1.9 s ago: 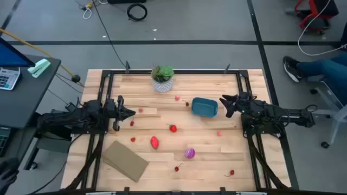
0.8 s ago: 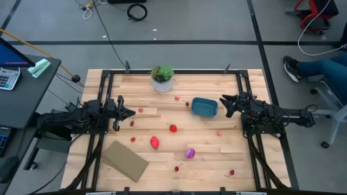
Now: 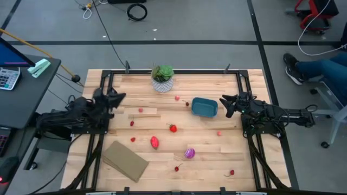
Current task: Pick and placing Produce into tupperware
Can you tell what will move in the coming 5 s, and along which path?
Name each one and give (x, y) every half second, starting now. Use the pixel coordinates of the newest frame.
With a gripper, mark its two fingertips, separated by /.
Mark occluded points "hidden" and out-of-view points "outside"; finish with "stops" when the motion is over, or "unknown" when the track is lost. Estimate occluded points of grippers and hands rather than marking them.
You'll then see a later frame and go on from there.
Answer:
robot's left gripper: (125, 93)/(125, 93) (85, 69)/(85, 69) (74, 64)/(73, 65) (103, 76)/(103, 76) (128, 90)/(129, 93) (131, 93)/(133, 96) stops
robot's right gripper: (219, 99)/(222, 96) (222, 93)/(224, 91) (229, 88)/(229, 86) (217, 101)/(214, 100) (192, 132)/(193, 127) (215, 140)/(219, 137) (218, 133)/(224, 131) (218, 134)/(224, 132) (217, 134)/(222, 132) (210, 128)/(213, 127) (202, 105)/(205, 104)

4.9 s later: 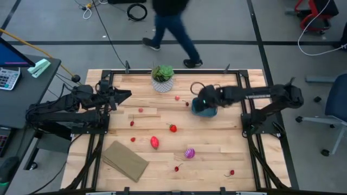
robot's left gripper: (132, 91)/(132, 94) (132, 92)/(132, 94) (132, 91)/(132, 94) (136, 96)/(137, 99) (136, 105)/(140, 110) (138, 109)/(143, 114) (140, 109)/(145, 113) (144, 110)/(147, 113) (168, 98)/(170, 100) (195, 94)/(197, 96) (200, 105)/(203, 108)
robot's right gripper: (202, 104)/(205, 103) (202, 107)/(205, 105) (198, 106)/(201, 104) (196, 115)/(201, 111) (199, 138)/(204, 134) (202, 147)/(208, 144) (201, 146)/(207, 143) (201, 146)/(207, 142) (209, 158)/(214, 154) (217, 164)/(223, 161) (216, 163)/(222, 160)

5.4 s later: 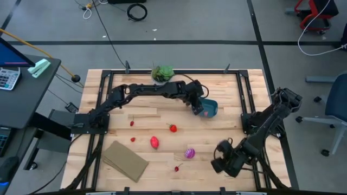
robot's left gripper: (199, 102)/(202, 106) (198, 99)/(200, 105) (196, 96)/(198, 102) (196, 96)/(197, 102) (196, 96)/(197, 102) (185, 83)/(187, 89) (153, 60)/(154, 66) (131, 58)/(131, 65) (130, 65)/(131, 71) (130, 75)/(132, 80) (164, 91)/(166, 96)
robot's right gripper: (220, 168)/(225, 165) (238, 178)/(244, 174) (230, 176)/(237, 174) (229, 174)/(235, 171) (228, 171)/(234, 168) (225, 168)/(229, 166) (208, 143)/(211, 141) (206, 104)/(209, 102) (203, 107)/(208, 104) (201, 109)/(205, 107) (200, 117)/(204, 115)

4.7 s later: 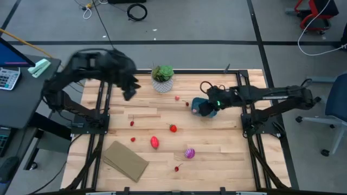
pink toy berry: (177, 98) (177, 98) hidden hidden hidden hidden hidden (191, 109) (193, 101) (198, 99) (203, 103)
robot's left gripper: (139, 82)/(141, 87) (172, 93)/(174, 97) (175, 95)/(179, 100) (177, 91)/(181, 96) (177, 95)/(181, 99) (178, 98)/(181, 101) (184, 105)/(186, 108) (193, 109)/(195, 111) (195, 99)/(197, 102) (200, 98)/(202, 100) (202, 101)/(204, 104)
robot's right gripper: (200, 108)/(204, 107) (200, 124)/(205, 122) (202, 129)/(206, 127) (202, 129)/(206, 127) (202, 129)/(207, 126) (202, 129)/(207, 126) (203, 130)/(207, 128) (209, 136)/(214, 134) stops

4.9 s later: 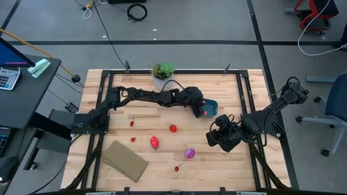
pink toy berry: (203, 103) hidden hidden hidden hidden (196, 106) (196, 106) (197, 107) (197, 107) (197, 107) hidden
robot's left gripper: (204, 101)/(206, 104) (199, 103)/(200, 106) (198, 105)/(199, 108) (198, 103)/(200, 109) (190, 99)/(192, 105) (184, 101)/(184, 108) (184, 104)/(184, 110) (187, 100)/(187, 106) (188, 102)/(188, 108) (188, 101)/(189, 106) (186, 106)/(186, 108)

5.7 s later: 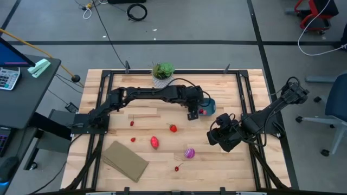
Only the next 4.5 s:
red cherry: (132, 123) (132, 123) (132, 123) (132, 123) (132, 123) (132, 123) (132, 123) (132, 123) (132, 123) (141, 123)
robot's left gripper: (198, 105)/(198, 108) (196, 106)/(197, 108) (193, 104)/(194, 109) (164, 110)/(165, 115) (138, 114)/(142, 120) (135, 116)/(139, 117) (131, 116)/(135, 117) (132, 115)/(136, 117) (133, 116)/(135, 117) (147, 117)/(147, 117)
robot's right gripper: (210, 132)/(215, 130) (210, 132)/(214, 129) (209, 132)/(214, 130) (209, 132)/(214, 130) (208, 133)/(212, 131) (206, 127)/(211, 125) stops

